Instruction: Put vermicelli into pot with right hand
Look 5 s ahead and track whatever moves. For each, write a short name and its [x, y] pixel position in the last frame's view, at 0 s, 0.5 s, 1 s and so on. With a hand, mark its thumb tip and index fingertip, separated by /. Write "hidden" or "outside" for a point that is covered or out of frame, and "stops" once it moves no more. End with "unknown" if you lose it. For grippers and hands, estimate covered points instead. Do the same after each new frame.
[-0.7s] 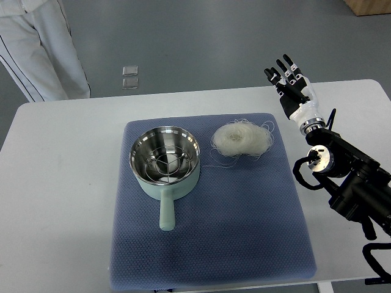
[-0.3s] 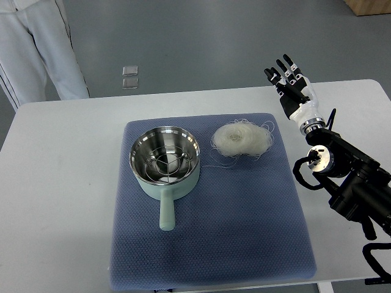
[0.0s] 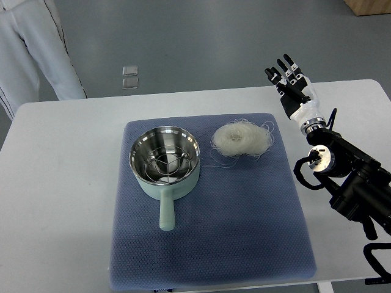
white vermicelli bundle: [242, 139] [242, 139] [242, 139] [242, 139] [242, 139] [242, 139] [241, 141] [241, 141] [240, 123] [208, 110] [156, 108]
right robot hand: [266, 70]/[285, 55] [262, 80]/[273, 54] [258, 89]/[260, 52] [254, 98]/[248, 51] [265, 142]/[231, 108] [260, 152]/[226, 123] [256, 157]/[223, 129] [250, 152]/[227, 128] [244, 130]/[232, 107] [213, 116]/[201, 90] [163, 114]/[147, 84]

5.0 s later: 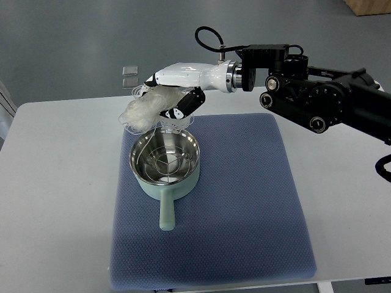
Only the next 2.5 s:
white vermicelli bundle: [154, 108] [146, 140] [148, 156] [155, 161] stops
right robot hand: [161, 114]/[145, 84] [152, 147]/[133, 118] [160, 152]/[129, 122] [178, 127]/[144, 88] [214, 97]/[212, 61] [249, 93]/[268, 74]

